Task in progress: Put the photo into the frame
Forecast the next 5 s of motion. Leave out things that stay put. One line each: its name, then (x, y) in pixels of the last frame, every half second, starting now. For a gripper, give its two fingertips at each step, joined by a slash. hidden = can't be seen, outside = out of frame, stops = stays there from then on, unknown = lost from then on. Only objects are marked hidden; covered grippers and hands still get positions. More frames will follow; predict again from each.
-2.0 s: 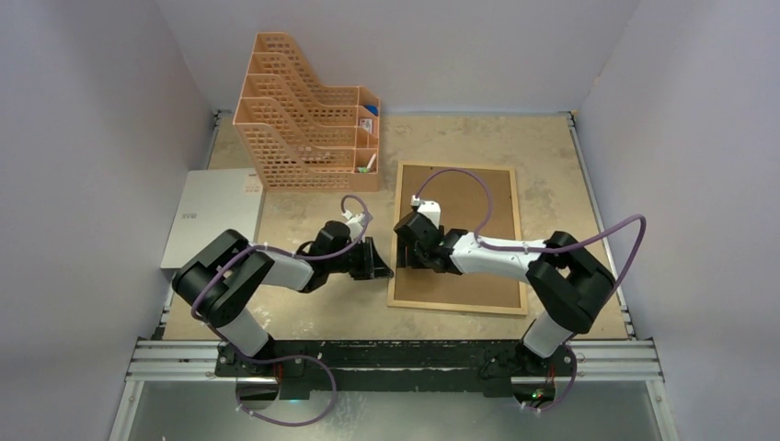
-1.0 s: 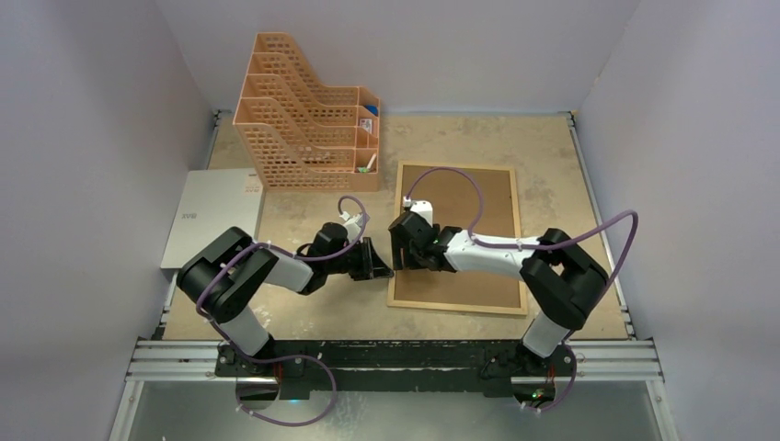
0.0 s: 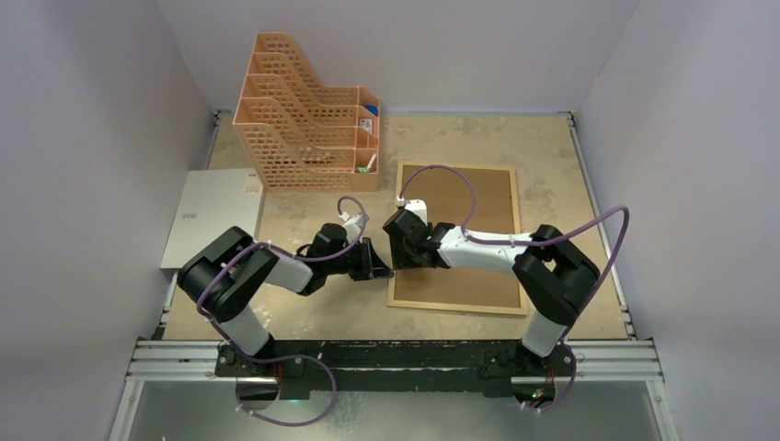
robot's left gripper: (388, 275)/(391, 275) (388, 274)/(390, 274) (376, 275)/(380, 274) (368, 287)/(376, 287) (375, 311)/(384, 312) (382, 302)/(388, 302) (379, 280)/(384, 279) (363, 245)/(370, 244) (349, 240)/(360, 236) (346, 255)/(356, 252) (353, 265)/(364, 261)
robot's right gripper: (401, 269)/(420, 265) (402, 268)/(405, 268) (398, 261)/(405, 261) (467, 223)/(485, 230) (512, 206)/(535, 221) (513, 224)/(531, 237) (512, 238)/(520, 244) (500, 252)/(505, 257) (495, 239)/(509, 252) (496, 166)/(513, 176) (510, 165)/(527, 174)

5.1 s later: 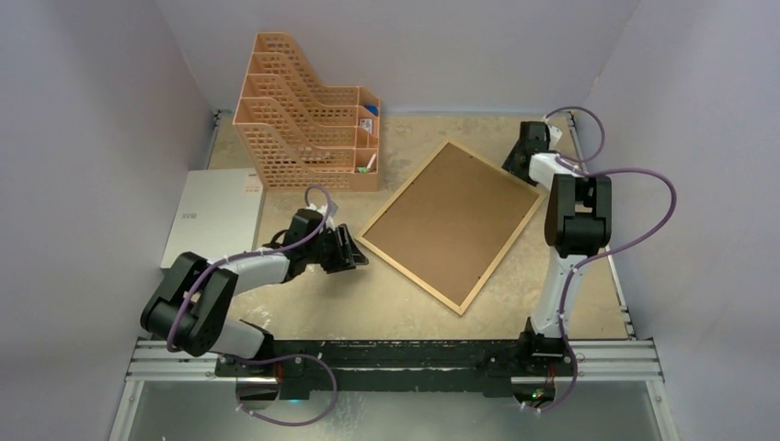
wooden picture frame with brown backing: (452, 222) (438, 231) (429, 234) stops
robot's left gripper: (355, 264)/(366, 260) (351, 255)/(363, 250) (336, 249)/(340, 248) (336, 253)/(343, 250) (341, 259)/(349, 255) (347, 258)/(350, 256) (347, 258)/(348, 257) stops
robot's right gripper: (512, 169)/(528, 178) (514, 199)/(529, 209) (500, 204)/(517, 214) (395, 216)/(417, 211) (353, 233)/(374, 222) (346, 227)/(366, 217) (343, 229)/(365, 219) stops

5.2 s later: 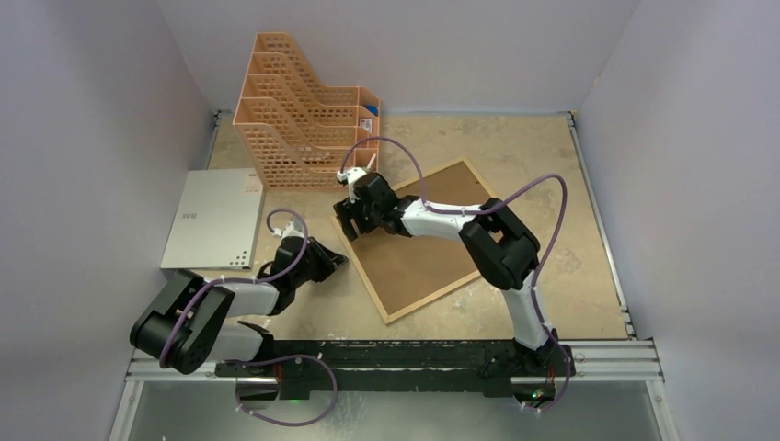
robot's left gripper: (342, 261)/(344, 260) (342, 261)/(344, 260) (342, 261)/(343, 260) (342, 261)/(343, 260) (342, 261)/(343, 260) (341, 261)/(343, 260) (340, 262)/(343, 259) (338, 265)/(348, 258) (349, 253)/(361, 246) (354, 248)/(359, 245) (355, 248)/(359, 246)
robot's right gripper: (346, 232)/(365, 219) (344, 228)/(364, 216) (347, 231)/(366, 218) (348, 230)/(365, 218) (349, 231)/(362, 221) (349, 230)/(355, 225) (352, 231)/(360, 226) (383, 245)/(396, 239) (394, 271)/(409, 263) (387, 279)/(404, 268) (384, 278)/(401, 267)

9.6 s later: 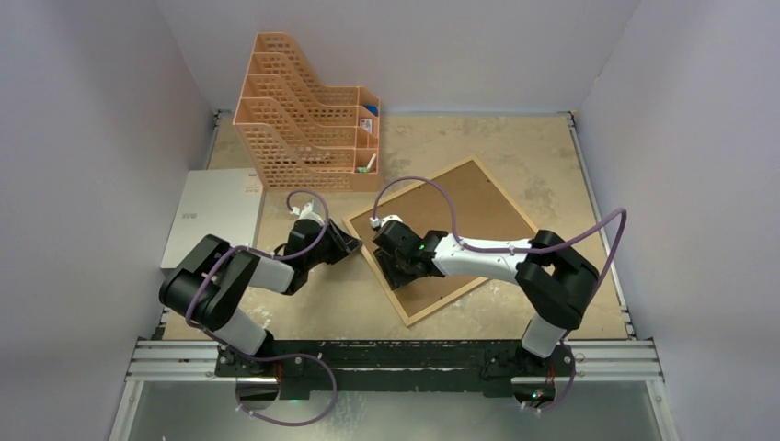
robot's left gripper: (353, 249)/(358, 246) (354, 249)/(358, 246) (354, 249)/(358, 246) (354, 249)/(358, 246) (354, 249)/(358, 246) (354, 249)/(358, 246) (354, 249)/(358, 246) (354, 249)/(358, 246) (354, 249)/(358, 246) (352, 249)/(357, 246) (337, 236)/(357, 231)
robot's right gripper: (391, 283)/(404, 276) (391, 281)/(405, 275) (390, 278)/(404, 274) (386, 270)/(401, 266) (387, 274)/(400, 267) (387, 275)/(400, 267) (388, 276)/(400, 267) (387, 280)/(397, 272) (389, 277)/(389, 276) (400, 254)/(411, 249) (433, 216)/(454, 219)

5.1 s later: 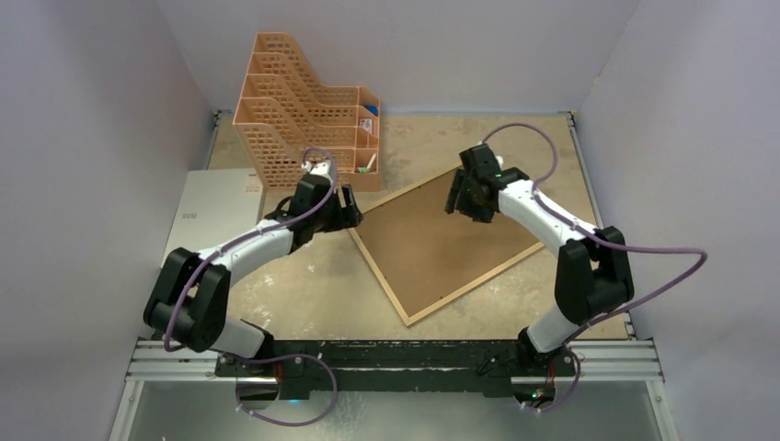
wooden picture frame with brown backing: (444, 235) (444, 235) (454, 233) (473, 234) (473, 234) (471, 233) (467, 230) (462, 225) (456, 220) (446, 210) (440, 205)
robot's left gripper: (337, 221)/(361, 217) (351, 207)/(374, 211) (368, 223)/(375, 225) (387, 256)/(397, 261) (368, 241)/(384, 244) (366, 240)/(383, 242) (381, 240)/(397, 242) (396, 244)/(401, 243) (393, 241)/(397, 239) (382, 190)/(388, 190) (379, 186)/(385, 188)
robot's right gripper: (450, 211)/(473, 217) (441, 192)/(461, 199) (430, 193)/(449, 199) (415, 193)/(432, 197) (412, 200)/(425, 203) (420, 205)/(421, 205) (413, 202)/(413, 202) (407, 196)/(407, 196) (405, 182)/(424, 187) (406, 122)/(435, 133) (409, 135)/(438, 145)

